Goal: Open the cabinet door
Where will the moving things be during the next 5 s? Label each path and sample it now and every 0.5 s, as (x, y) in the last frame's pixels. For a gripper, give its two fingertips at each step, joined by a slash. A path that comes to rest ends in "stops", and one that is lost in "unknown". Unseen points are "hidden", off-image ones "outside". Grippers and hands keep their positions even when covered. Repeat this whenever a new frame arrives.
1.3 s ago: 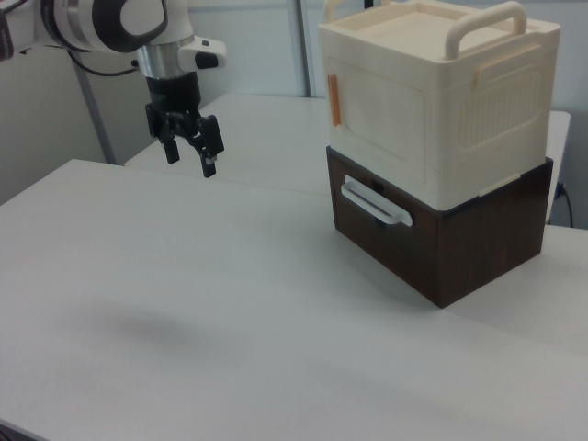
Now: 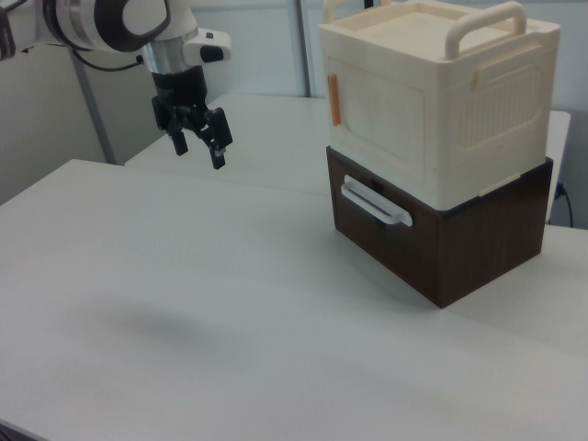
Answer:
cream cabinet door with orange handle: (376, 117) (376, 117) (376, 117) (376, 117) (376, 117) (376, 117) (376, 117) (376, 117) (374, 118) (372, 119) (365, 124)
gripper: (219, 167)/(185, 155) (246, 140)/(212, 127) (272, 112)/(240, 97) (295, 95)/(262, 83) (320, 107)/(292, 97) (347, 96)/(324, 87) (348, 90)/(327, 83) (339, 86)/(332, 84) (336, 84)/(332, 82) (332, 87)/(328, 86) (312, 97)/(308, 95)

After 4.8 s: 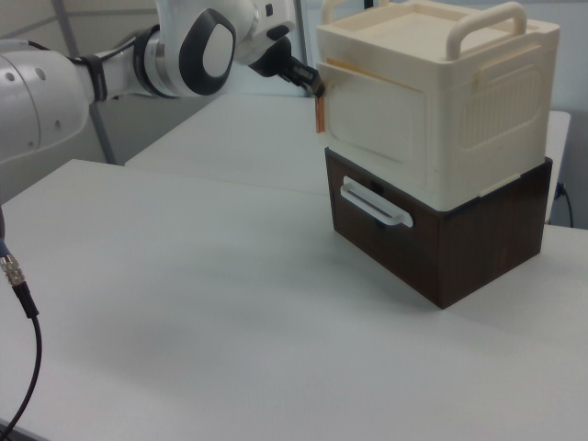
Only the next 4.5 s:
cream cabinet door with orange handle: (370, 120) (358, 129) (354, 132) (351, 136) (347, 140) (346, 143) (344, 145) stops
gripper: (322, 92)/(317, 90) (295, 108)/(290, 106) (283, 136)/(272, 132) (284, 172)/(252, 160) (246, 159)/(198, 141) (205, 153)/(154, 139) (198, 160)/(156, 149) (191, 165)/(150, 158) (221, 168)/(182, 158) (233, 169)/(196, 158)

